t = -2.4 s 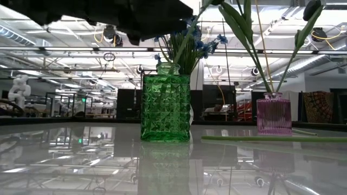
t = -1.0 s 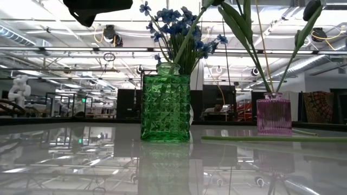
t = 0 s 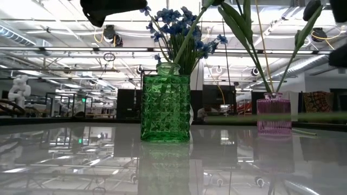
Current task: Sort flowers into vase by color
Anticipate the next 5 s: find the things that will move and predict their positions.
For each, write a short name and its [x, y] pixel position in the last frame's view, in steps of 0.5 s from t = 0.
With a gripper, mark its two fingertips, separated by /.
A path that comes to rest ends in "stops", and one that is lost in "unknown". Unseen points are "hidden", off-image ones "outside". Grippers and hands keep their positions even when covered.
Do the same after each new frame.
blue tulip with green stem: [282, 118] hidden hidden hidden hidden hidden hidden [333, 15] [317, 28] hidden hidden
robot's left gripper: [146, 4]/outside outside outside outside outside outside outside outside outside outside outside

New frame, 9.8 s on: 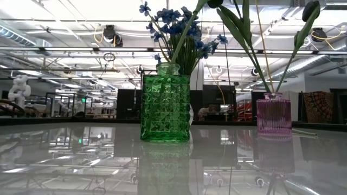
blue tulip with green stem: hidden hidden [143, 15] [155, 20] [164, 33] [166, 43] [172, 61] [174, 58] [175, 55] stops
robot's right gripper: outside outside outside outside outside outside outside outside outside outside [323, 102]/[326, 108]

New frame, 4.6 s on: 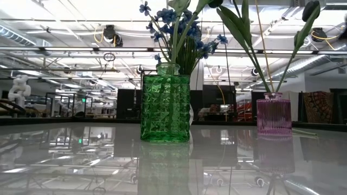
white and light blue tulip: [296, 131] [296, 131] [296, 131] [267, 128] [264, 125] [277, 122] [312, 119] [322, 123] [327, 126] [331, 128] [330, 128]
black tulip: [300, 41] [300, 41] [300, 41] [300, 41] [301, 41] [303, 40] [306, 39] [308, 38] stops
pair of black tulips: [241, 36] [241, 36] [241, 36] [241, 36] [240, 37] [239, 37] [237, 39] [235, 42] stops
robot's right gripper: outside/[339, 29] [316, 108]/[320, 113] [302, 127]/[309, 128] [304, 135]/[308, 134] [335, 137]/[335, 137] outside outside outside outside outside outside

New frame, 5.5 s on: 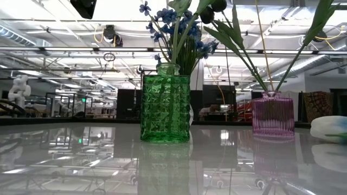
white and light blue tulip: [330, 129] [331, 129] [325, 111] hidden hidden hidden hidden hidden hidden hidden hidden

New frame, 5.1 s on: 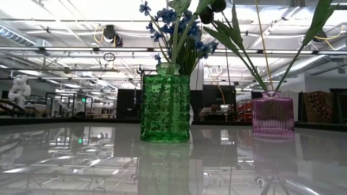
white and light blue tulip: hidden hidden hidden hidden hidden hidden hidden [181, 19] [176, 21] [169, 24] [164, 26]
black tulip: [309, 38] [309, 38] [311, 39] [315, 41] stops
robot's right gripper: outside outside [276, 28]/[276, 28] [273, 56]/[273, 56] [264, 37]/[264, 37] [256, 57]/[256, 57] [256, 61]/[256, 61] [261, 64]/[261, 64] stops

